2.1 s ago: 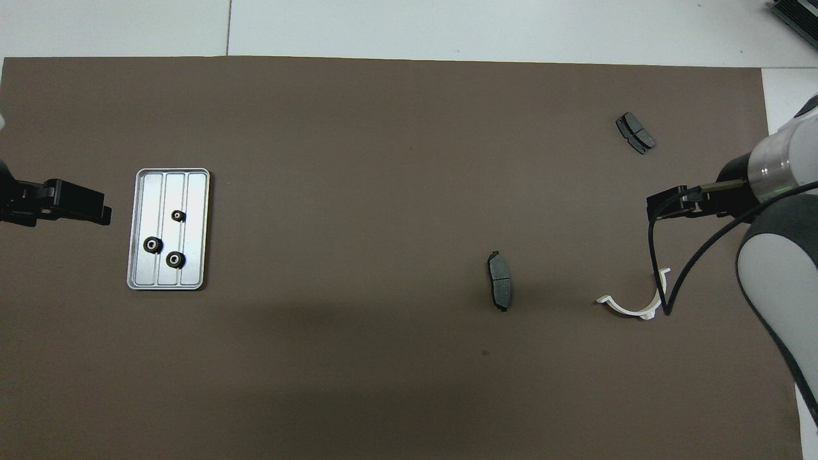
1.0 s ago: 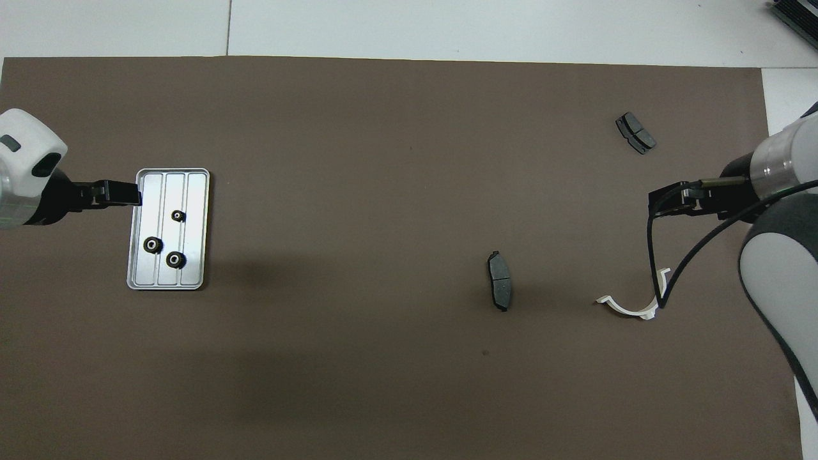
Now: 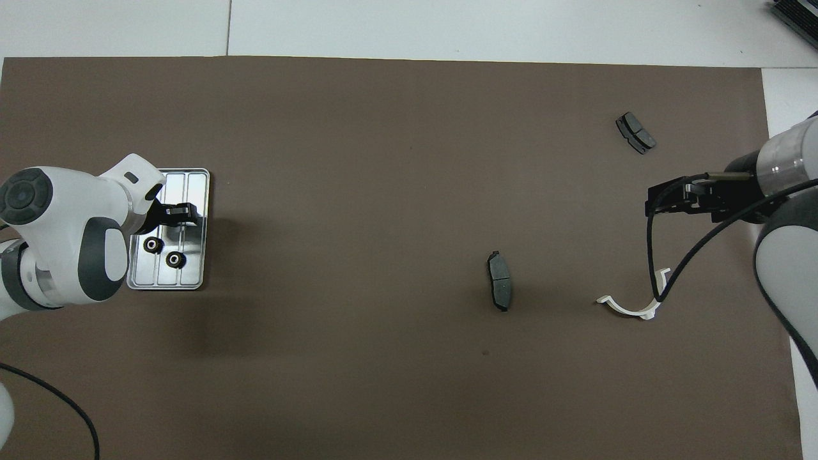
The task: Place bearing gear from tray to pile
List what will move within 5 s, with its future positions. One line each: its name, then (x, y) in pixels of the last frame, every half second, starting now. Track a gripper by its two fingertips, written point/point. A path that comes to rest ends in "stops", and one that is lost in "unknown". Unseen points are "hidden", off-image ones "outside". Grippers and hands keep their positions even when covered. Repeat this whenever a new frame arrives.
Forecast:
small black bearing gear: (178, 216) (178, 216) (178, 216) (175, 211) (166, 194) hidden hidden (401, 213) stops
robot's left gripper: (191, 215)/(165, 218) (188, 215)/(167, 217) (187, 213)/(167, 214) (180, 212)/(169, 213) (187, 184)/(175, 187) (341, 192)/(330, 198) (397, 204)/(388, 209) (398, 202)/(368, 221) (272, 175)/(235, 211) (167, 189)/(133, 228) (153, 214)/(129, 248)
robot's right gripper: (712, 214)/(650, 209) (712, 213)/(650, 210) (711, 212)/(649, 210) (710, 212)/(648, 210) (713, 212)/(651, 210) (715, 212)/(653, 210) (714, 212)/(652, 210) (714, 212)/(652, 210) (705, 212)/(643, 211) (628, 196)/(568, 198) (490, 189)/(437, 190)

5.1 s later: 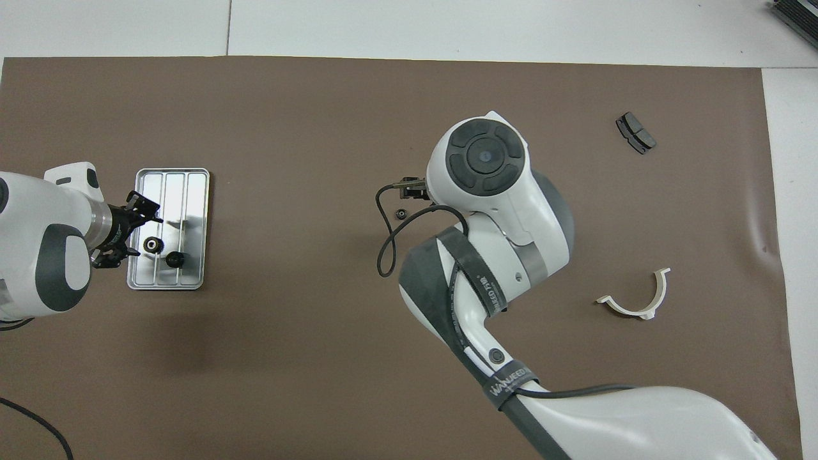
large black bearing gear: (152, 244) (153, 243) (153, 241) (124, 210) (132, 201) (140, 177) (200, 164) (293, 176) (374, 201) hidden (400, 207)
robot's left gripper: (155, 218)/(134, 249) (160, 225)/(141, 253) (156, 232)/(146, 246) (127, 202)/(116, 217) (137, 192)/(123, 207) (137, 161)/(122, 176) (199, 153)/(182, 167) (305, 171)/(288, 182) (391, 199)/(378, 209) (406, 197)/(394, 208) (384, 176)/(352, 210)
robot's right gripper: (472, 190)/(420, 192) (421, 197)/(376, 196) (425, 204)/(383, 203) (417, 212)/(394, 211) (414, 214)/(396, 214) (410, 216)/(398, 216) (413, 213)/(402, 212) (473, 174)/(462, 173) (571, 159)/(560, 158) (626, 174)/(615, 172) (645, 188)/(633, 184)

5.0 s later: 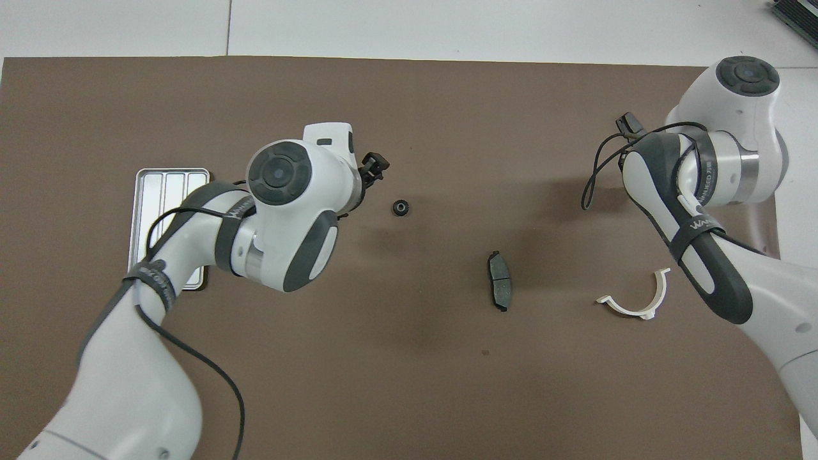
large black bearing gear: hidden (175, 259) (175, 259) (175, 259) (175, 259) (175, 259) (177, 258) (162, 240) (147, 208) (212, 192) (328, 200)
robot's left gripper: (377, 174)/(345, 209) (219, 169)/(184, 210) (170, 203)/(137, 240) (184, 235)/(153, 270) (183, 242)/(158, 267) (184, 245)/(161, 265) (182, 246)/(164, 262) (173, 234)/(158, 245) (131, 193)/(112, 204) (211, 179)/(191, 189) (358, 186)/(342, 197)
robot's right gripper: (645, 188)/(633, 185) (654, 195)/(629, 188) (629, 176)/(585, 167) (515, 148)/(468, 145) (452, 174)/(409, 174) (421, 188)/(382, 190) (417, 203)/(386, 205) (414, 205)/(396, 207) (432, 192)/(416, 192) (511, 155)/(495, 155) (587, 139)/(571, 138)

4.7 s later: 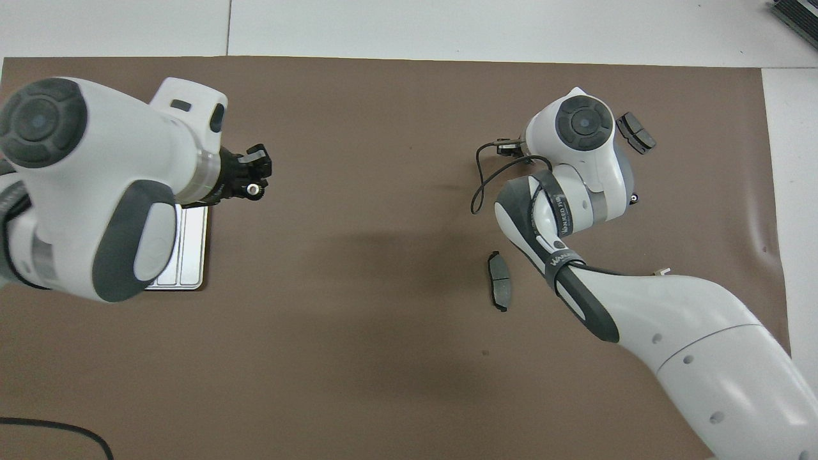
large black bearing gear: (254, 190) (359, 204) (402, 214) (404, 216) (404, 216) hidden hidden hidden hidden hidden hidden
robot's left gripper: (264, 179)/(245, 189) (384, 193)/(369, 203) (410, 205)/(397, 214) (403, 182)/(368, 209) (274, 165)/(227, 188) (168, 196)/(112, 200) (137, 205)/(71, 204) (126, 214)/(57, 213) (128, 223)/(59, 221) stops
robot's right gripper: (535, 150)/(519, 150) (596, 137)/(580, 136) (606, 137)/(576, 134) (573, 132)/(541, 130) (469, 152)/(437, 153) (414, 202)/(383, 204) (423, 224)/(398, 226) (419, 218)/(403, 219) (424, 212)/(404, 214) (431, 205)/(412, 206) (442, 197)/(426, 197)

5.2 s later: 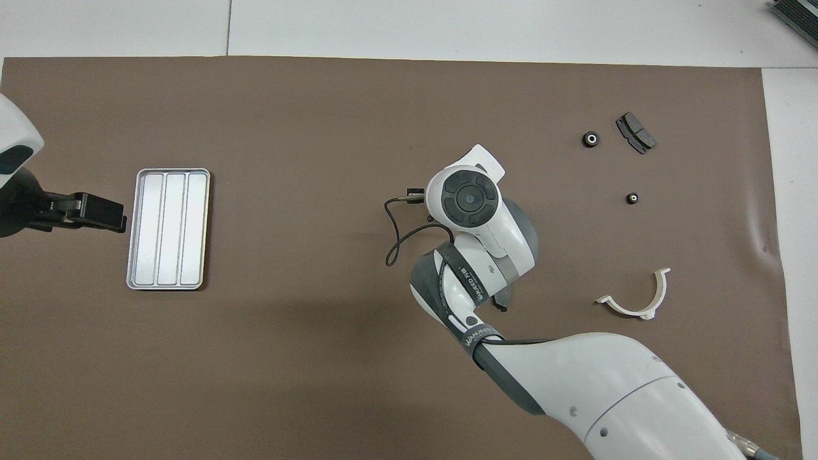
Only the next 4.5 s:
robot's left gripper: (118, 223)/(48, 223) (112, 223)/(42, 224) (113, 223)/(43, 224) (100, 222)/(30, 225) stops
robot's right gripper: (449, 193)/(433, 194) (501, 173)/(485, 173) (572, 158)/(556, 157) (593, 157)/(577, 155) (588, 164)/(572, 160) (567, 175)/(551, 170) (562, 179)/(538, 171) (597, 170)/(565, 160) (649, 176)/(609, 168) (703, 174)/(635, 171)

